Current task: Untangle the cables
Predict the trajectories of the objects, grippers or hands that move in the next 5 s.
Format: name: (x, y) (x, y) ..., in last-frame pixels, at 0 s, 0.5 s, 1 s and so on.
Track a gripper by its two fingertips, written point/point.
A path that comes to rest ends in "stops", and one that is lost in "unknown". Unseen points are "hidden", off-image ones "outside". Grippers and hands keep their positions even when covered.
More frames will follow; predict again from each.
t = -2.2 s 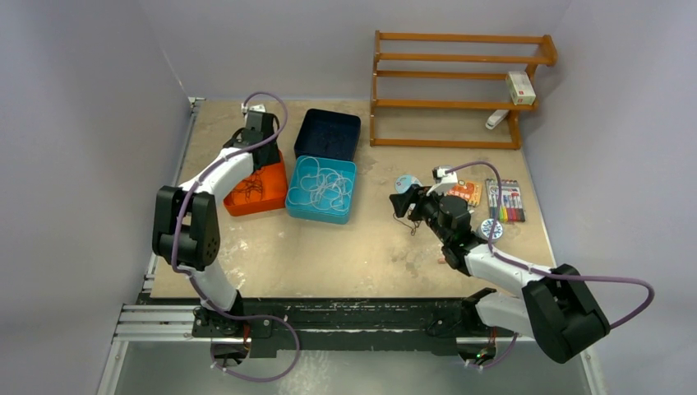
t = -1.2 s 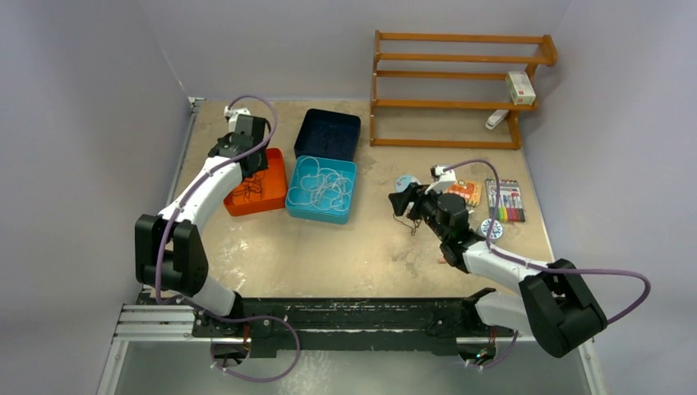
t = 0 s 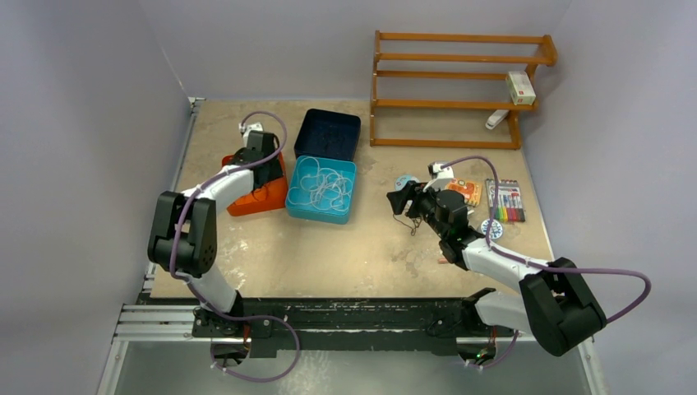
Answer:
thin black cable: (408, 222) (408, 222) (408, 222) (408, 222) (404, 214) (393, 191) (378, 180) (374, 181) (371, 178) (390, 191) (387, 192)
robot's left gripper: (259, 177)/(275, 172) (250, 172)/(270, 166) (285, 164)/(305, 162) (302, 167)/(320, 167) (307, 167)/(325, 166) (322, 163)/(339, 163) (343, 166)/(358, 169) (354, 179)/(363, 181) (363, 171)/(364, 171) (379, 183)/(380, 184) (382, 183)/(382, 183)
robot's right gripper: (388, 193)/(406, 191) (389, 191)/(407, 189) (395, 189)/(412, 191) (404, 207)/(422, 211) (410, 215)/(416, 216) (408, 188)/(408, 188) (390, 176)/(390, 176) (383, 176)/(383, 176) (392, 176)/(399, 176) (396, 185)/(414, 185) (385, 182)/(402, 177)

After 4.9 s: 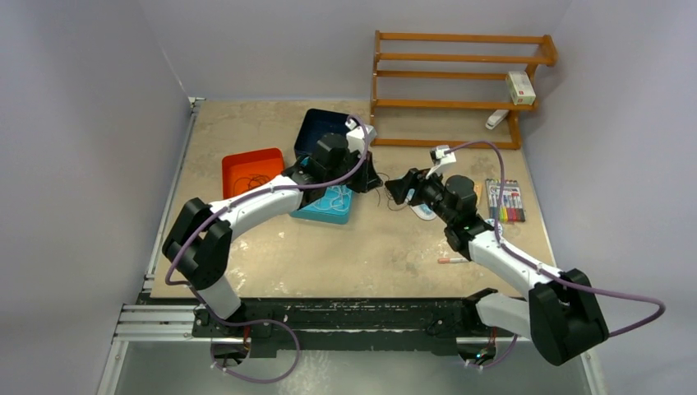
thin black cable: (388, 192) (386, 191) (382, 174) (379, 156) (362, 144) (326, 146) (294, 157) (275, 170) (267, 174) (258, 180) (257, 183)
robot's left gripper: (381, 183)/(382, 183) (384, 183)/(385, 184) (388, 186)/(389, 186) (377, 152)/(378, 152) (359, 129)/(361, 130) (328, 112)/(330, 113) (295, 117)/(296, 117) (254, 135)/(255, 135) (241, 134)/(242, 134) (226, 128)/(227, 127) (237, 138)/(239, 138)
robot's right gripper: (387, 181)/(404, 177) (381, 182)/(395, 177) (379, 179)/(389, 176) (385, 187)/(389, 187) (387, 189)/(389, 190) (384, 187)/(390, 187) (384, 175)/(396, 172) (382, 178)/(395, 174) stops

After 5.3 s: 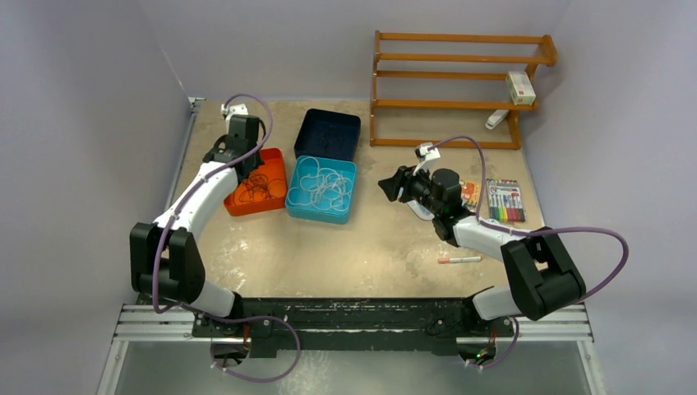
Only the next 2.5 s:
robot's left gripper: (247, 161)/(248, 161) (256, 178)/(259, 177) (247, 167)/(265, 160) (249, 168)/(265, 160) (227, 145)/(249, 135) (213, 181)/(234, 167)
robot's right gripper: (380, 181)/(393, 177) (377, 183)/(390, 179) (378, 180)/(391, 175) (383, 174)/(397, 169) (420, 135)/(447, 133) (451, 150)/(487, 152)

